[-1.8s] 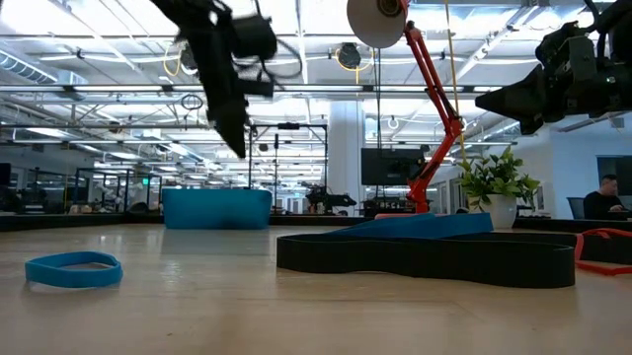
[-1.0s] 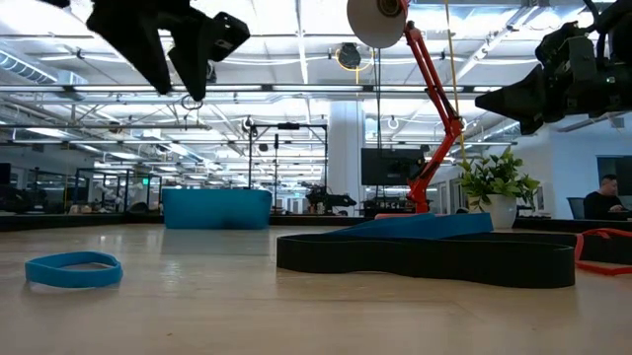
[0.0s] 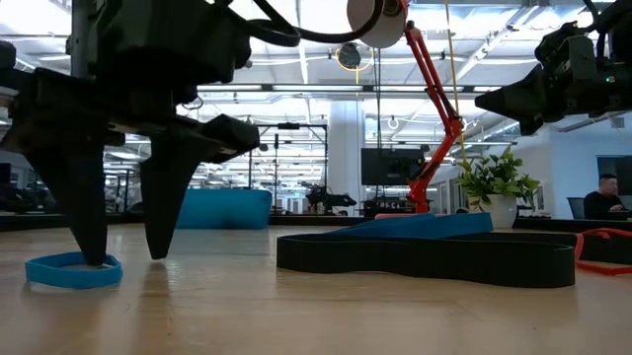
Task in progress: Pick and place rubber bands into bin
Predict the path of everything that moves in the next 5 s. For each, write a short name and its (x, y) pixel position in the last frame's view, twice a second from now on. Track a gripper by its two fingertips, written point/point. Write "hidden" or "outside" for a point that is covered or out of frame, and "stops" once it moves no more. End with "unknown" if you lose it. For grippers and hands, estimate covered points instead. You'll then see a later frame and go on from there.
small blue rubber band: (74, 269) (74, 269) (83, 268) (91, 266) (100, 264) (152, 205) (210, 128) (227, 132) (221, 191) hidden hidden
robot's left gripper: (157, 250)/(98, 255) (156, 254)/(98, 259) (173, 259)/(124, 264) (182, 256)/(133, 262) (156, 259)/(146, 260) (154, 209)/(154, 209) (237, 91)/(237, 91) (227, 125)/(227, 125) (222, 183)/(222, 183) (228, 194)/(228, 196) (232, 186)/(235, 191)

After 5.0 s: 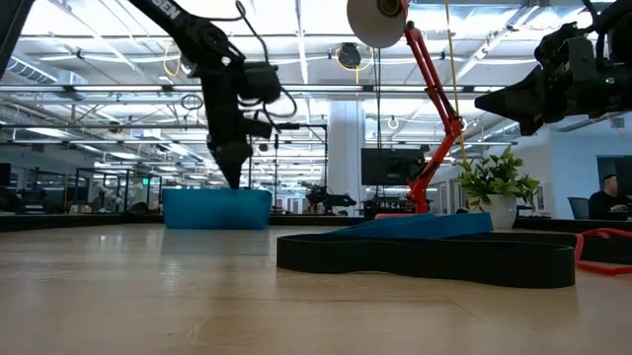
robot's left gripper: (232, 186)/(235, 191) (255, 99)/(258, 92) (210, 86)/(207, 72) (191, 113)/(189, 100) (193, 107)/(191, 95) (193, 107)/(191, 96) (193, 109)/(191, 97) (191, 112)/(189, 101) stops
robot's right gripper: (478, 107)/(478, 108) (477, 87)/(476, 88) (477, 71)/(477, 71) (477, 71)/(477, 71) (485, 53)/(480, 61) (496, 21)/(483, 39) (455, 67)/(448, 75) (435, 163)/(425, 165) (449, 229)/(439, 224) (448, 235)/(445, 234) (407, 205)/(407, 205)

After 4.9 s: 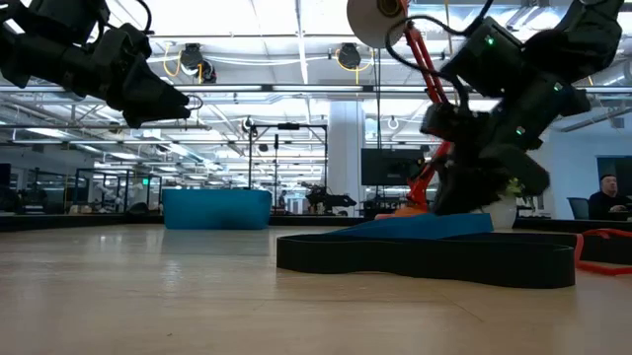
orange rubber band: (421, 217) (370, 148) (329, 95) (331, 100) (332, 106) (334, 107) (333, 106) (319, 113) (260, 148) (225, 181) (222, 189)
robot's left gripper: (191, 113)/(189, 101) (190, 126)/(191, 112) (233, 107)/(225, 94) (307, 99)/(306, 90) (327, 111)/(327, 103) (328, 105)/(328, 102) (329, 102)/(329, 102) (325, 106)/(325, 106) (255, 139)/(255, 139) (221, 175)/(221, 175) (217, 192)/(218, 192)
robot's right gripper: (424, 219)/(424, 219) (335, 109)/(335, 109) (330, 96)/(330, 96) (333, 103)/(333, 103) (335, 110)/(335, 110) (336, 111)/(336, 111) (335, 110)/(335, 109) (335, 110)/(335, 109) (362, 156)/(361, 155) (413, 156)/(400, 167) (428, 204)/(417, 205)

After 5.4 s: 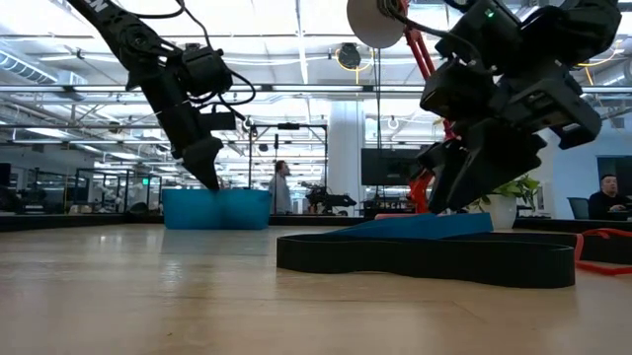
wide blue rubber band: (411, 228) (411, 227) (413, 228) (407, 222) (390, 200) (358, 154) (364, 146) (367, 144) (363, 142) (364, 140) (362, 137)
robot's left gripper: (217, 192)/(218, 192) (217, 191)/(219, 192) (217, 191)/(219, 192) (216, 188)/(221, 191) (219, 164)/(225, 165) (262, 131)/(264, 122) (310, 108)/(307, 93) (340, 116)/(338, 97) (346, 94)/(344, 85) (347, 82)/(347, 81) (347, 82)/(347, 82)
robot's right gripper: (448, 209)/(433, 211) (451, 228)/(442, 228) (446, 227)/(445, 227) (443, 226)/(443, 226) (403, 179)/(403, 179) (355, 93)/(355, 93) (353, 87)/(353, 87) stops

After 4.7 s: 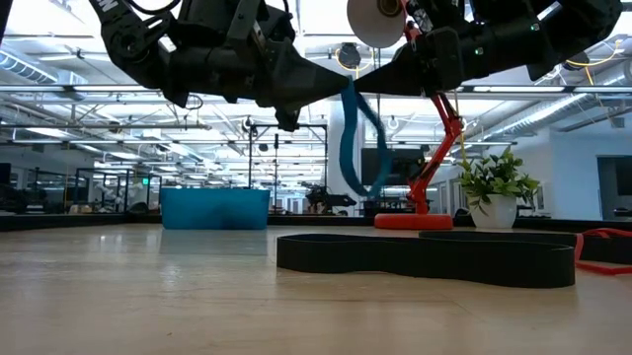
wide blue rubber band: (365, 139) (360, 136) (321, 120) (259, 150) (254, 147) (234, 160) (221, 189) (219, 198) (214, 196) hidden hidden
robot's left gripper: (347, 82)/(347, 81) (346, 79)/(346, 79) (318, 82)/(318, 82) (254, 137)/(254, 137) (254, 130)/(254, 130) (236, 126)/(236, 126) (221, 182)/(221, 182) (210, 196)/(210, 196) (202, 182)/(202, 186) (212, 196)/(211, 199) (251, 179)/(251, 179)
robot's right gripper: (353, 86)/(353, 86) (352, 84)/(352, 85) (373, 129)/(371, 130) (387, 137)/(384, 140) (404, 136)/(396, 143) (410, 140)/(401, 148) (410, 140)/(401, 148) (420, 135)/(408, 145) (426, 87)/(412, 103) (428, 82)/(414, 98) (472, 80)/(451, 92)

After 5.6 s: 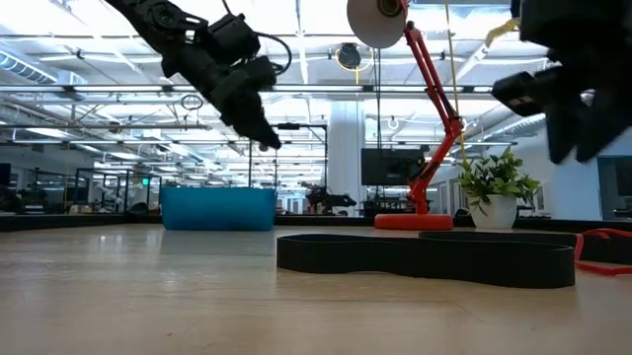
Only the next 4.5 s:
thin red rubber band: (612, 251) (612, 251) (612, 251) (612, 251) (612, 251) (603, 247) (531, 204) (384, 113) (376, 138) (389, 139)
robot's left gripper: (279, 148)/(278, 146) (282, 141)/(282, 139) (283, 140)/(283, 139) (284, 140)/(284, 138) (284, 140)/(284, 138) (283, 141)/(284, 139) (284, 140)/(285, 138) (313, 94)/(313, 88) (341, 97)/(339, 92) (360, 144)/(357, 136)
robot's right gripper: (573, 159)/(554, 159) (590, 203)/(570, 199) (594, 204)/(556, 196) (599, 215)/(550, 205) (597, 243)/(558, 231) (570, 241)/(567, 240) (466, 137)/(466, 137) (385, 57)/(385, 57) (362, 79)/(362, 79) (364, 87)/(364, 87)

